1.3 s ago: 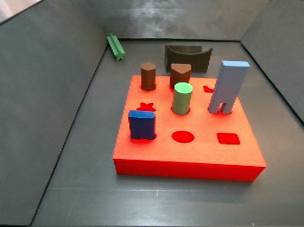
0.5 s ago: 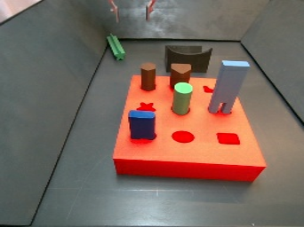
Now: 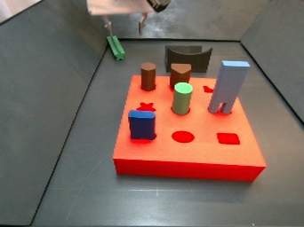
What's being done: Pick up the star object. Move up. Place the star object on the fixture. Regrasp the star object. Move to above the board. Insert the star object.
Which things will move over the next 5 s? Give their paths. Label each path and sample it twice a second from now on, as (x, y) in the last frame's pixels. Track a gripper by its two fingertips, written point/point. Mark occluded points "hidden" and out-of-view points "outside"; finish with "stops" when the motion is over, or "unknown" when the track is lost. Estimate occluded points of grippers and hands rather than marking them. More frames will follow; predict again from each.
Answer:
green star peg: (116, 47) (117, 47) (117, 47) (118, 46) (117, 46) (118, 48) (118, 39) (117, 28) (116, 17) (117, 9) (117, 2)
gripper: (140, 35)/(115, 37) (132, 46)/(108, 50) (132, 49)/(108, 53) (127, 51)/(113, 53) (126, 51)/(115, 52) (126, 53)/(115, 54) (126, 44)/(115, 45) (125, 32)/(114, 34) (125, 19)/(112, 21) (123, 5)/(110, 6) (126, 3)/(112, 4)

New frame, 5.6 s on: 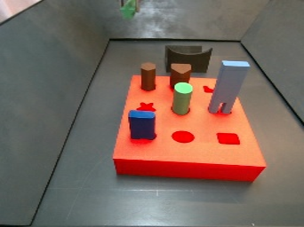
green star peg: (129, 9) (140, 11) (153, 7) (163, 7) (171, 8) (184, 9) (187, 20) (188, 32) (189, 43) (190, 48) (190, 48)
gripper: (138, 12)/(124, 11) (149, 16)/(135, 16) (162, 10)/(148, 11) (174, 6)/(159, 7) (184, 5)/(169, 6) (195, 5)/(180, 6) (199, 15)/(184, 15) (197, 38)/(184, 37) (199, 40)/(185, 39) (208, 38)/(178, 37) (214, 13)/(181, 11)

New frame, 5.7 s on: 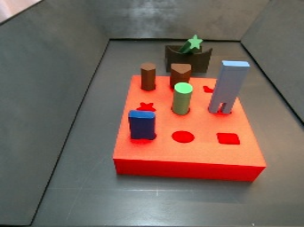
green star peg: (190, 48) (190, 48) (190, 48) (190, 48) (190, 48) (190, 48) (190, 48) (190, 47) (191, 40) (192, 34) hidden
gripper: outside outside outside outside outside outside outside (210, 26)/(178, 25) (207, 46)/(177, 47) (201, 38)/(187, 38) (207, 9)/(192, 8)

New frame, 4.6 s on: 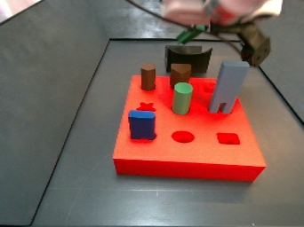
green star peg: (192, 32) hidden hidden hidden hidden (147, 2) (144, 7) (141, 19) (139, 32) (142, 44) (147, 55)
gripper: (202, 31)/(188, 31) (208, 5)/(193, 4) outside outside outside outside outside outside (157, 1)/outside (153, 35)/(131, 31) (163, 41)/(142, 36)

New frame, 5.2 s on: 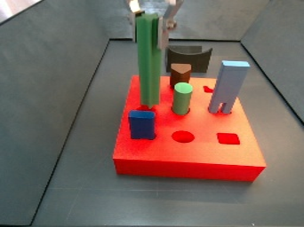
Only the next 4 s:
green star peg: (149, 60) (145, 65) (142, 68) (142, 69) (141, 68) (140, 68) (144, 76) (148, 85) (151, 91)
gripper: (163, 47)/(142, 41) (157, 55)/(138, 48) (155, 58)/(138, 50) (154, 58)/(138, 50) (166, 56)/(147, 50) (155, 56)/(137, 50) (157, 58)/(139, 52) (160, 80)/(143, 73) (163, 85)/(146, 78)

